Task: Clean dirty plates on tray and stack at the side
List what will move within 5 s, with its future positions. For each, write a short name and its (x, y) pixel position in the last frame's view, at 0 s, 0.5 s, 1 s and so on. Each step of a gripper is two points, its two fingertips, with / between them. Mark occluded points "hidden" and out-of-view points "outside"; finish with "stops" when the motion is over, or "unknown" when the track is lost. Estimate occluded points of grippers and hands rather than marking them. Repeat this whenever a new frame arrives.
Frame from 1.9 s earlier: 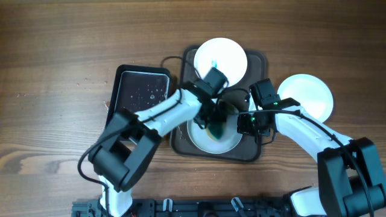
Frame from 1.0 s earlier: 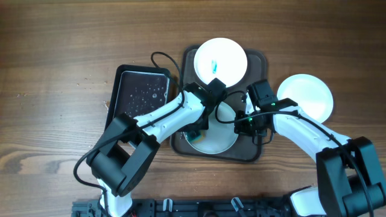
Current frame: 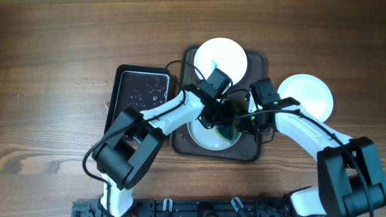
pale green plate: (214, 124) (213, 125) (213, 125) (214, 125) (215, 125) (216, 125) (196, 103) (150, 95) (151, 84) (150, 70) (148, 70)
green and yellow sponge: (226, 128) (207, 130) (191, 122) (175, 120) (159, 118) (142, 116) (142, 116) (142, 116) (142, 116) (142, 116) hidden
robot's left gripper: (231, 123)/(231, 123) (201, 124)/(201, 124) (189, 114)/(189, 114) (155, 110)/(155, 110) (137, 114)/(144, 111) (112, 117)/(136, 103) (91, 126)/(116, 106) stops
robot's right gripper: (240, 128)/(241, 128) (240, 128)/(240, 128) (240, 128)/(240, 128) (240, 128)/(240, 128) (240, 128)/(240, 128) (243, 126)/(243, 127) (223, 99)/(223, 99) (178, 86)/(178, 86) (177, 75)/(177, 75) (173, 66)/(173, 65) (166, 62)/(166, 62)

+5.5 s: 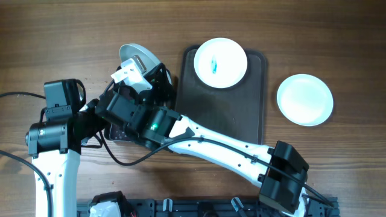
pale green plate: (145, 69) (145, 67) (144, 64) (143, 61) (146, 65) (172, 73) (259, 61) (304, 95) (304, 101) stops
robot's right gripper: (162, 65)/(162, 64) (161, 64)/(162, 64) (158, 55)/(158, 55) (156, 55)/(156, 55) (160, 60)/(160, 60) (189, 62)/(189, 62) (305, 63)/(305, 64) (327, 118)/(328, 118) (313, 103)/(325, 115) (245, 79)/(260, 79) (244, 71)/(253, 72)

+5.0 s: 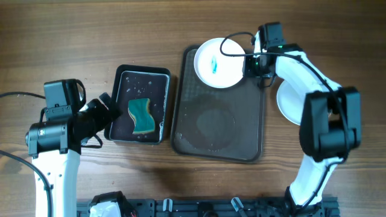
white plate: (220, 63) (224, 78) (228, 96) (225, 104) (222, 109) stops
robot's left gripper: (91, 126)/(116, 106) (91, 126)/(116, 106) (91, 126)/(116, 106) (91, 126)/(116, 106) (91, 126)/(116, 106) (103, 120)/(128, 101) (134, 128)/(151, 121) (142, 130)/(149, 127) (132, 110)/(148, 105) (138, 110)/(139, 110) (131, 111)/(145, 108)
robot's right gripper: (244, 71)/(253, 72) (249, 81)/(250, 81) (259, 101)/(259, 102) (247, 117)/(247, 117) (246, 124)/(253, 125) (248, 113)/(257, 113) stops

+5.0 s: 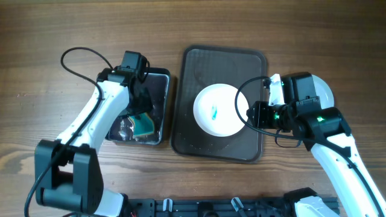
green and yellow sponge: (142, 121) (143, 123) (143, 124) (143, 120) (142, 121) (150, 100) (161, 92) (209, 93) (212, 107) (215, 112) (218, 117)
robot's left gripper: (131, 111)/(145, 108) (137, 120)/(144, 118) (140, 121)/(140, 121) (142, 115)/(142, 115) (138, 108)/(138, 108) (148, 95)/(148, 95) (161, 89)/(161, 89) (211, 93)/(211, 93) (209, 105)/(209, 105) (207, 101)/(207, 101) (233, 115)/(233, 115)
robot's right gripper: (248, 113)/(257, 114) (248, 113)/(257, 114) (248, 114)/(257, 115) (247, 114)/(258, 115) (247, 110)/(256, 112) (242, 113)/(251, 115) (246, 111)/(246, 111) stops

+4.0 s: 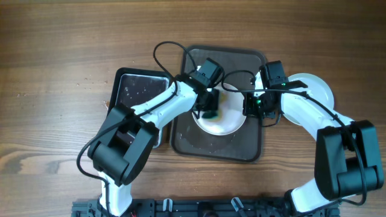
green and yellow sponge: (212, 107) (215, 112) (218, 117) (212, 118) (209, 112) (222, 112) (216, 119) (195, 111) (179, 99) (146, 113) (145, 121)
robot's left gripper: (209, 105)/(209, 105) (207, 101)/(207, 101) (233, 115)/(233, 115) (202, 112)/(202, 112) (208, 101)/(208, 101) (237, 115)/(237, 115) (212, 116)/(212, 116) (190, 104)/(190, 104) (172, 94)/(172, 94) (139, 113)/(140, 113) (126, 111)/(149, 101)

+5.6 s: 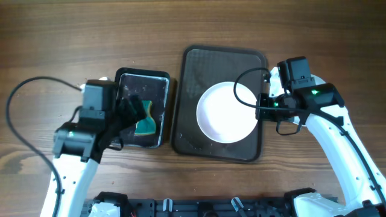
white plate: (227, 112) (183, 93) (154, 75) (150, 71) (150, 69) (147, 70) (145, 73) (143, 76) (142, 75) (155, 74) (164, 72)
robot's left gripper: (109, 118)/(138, 104) (71, 140)/(91, 113) stops
robot's right gripper: (257, 112)/(257, 112) (212, 85)/(212, 85) (178, 67)/(178, 67) (165, 65)/(165, 65) (162, 60)/(162, 60) (154, 57)/(154, 57) (143, 60)/(143, 60) (141, 61)/(141, 61) (140, 61)/(141, 61) (162, 59)/(162, 59) (193, 53)/(193, 53)

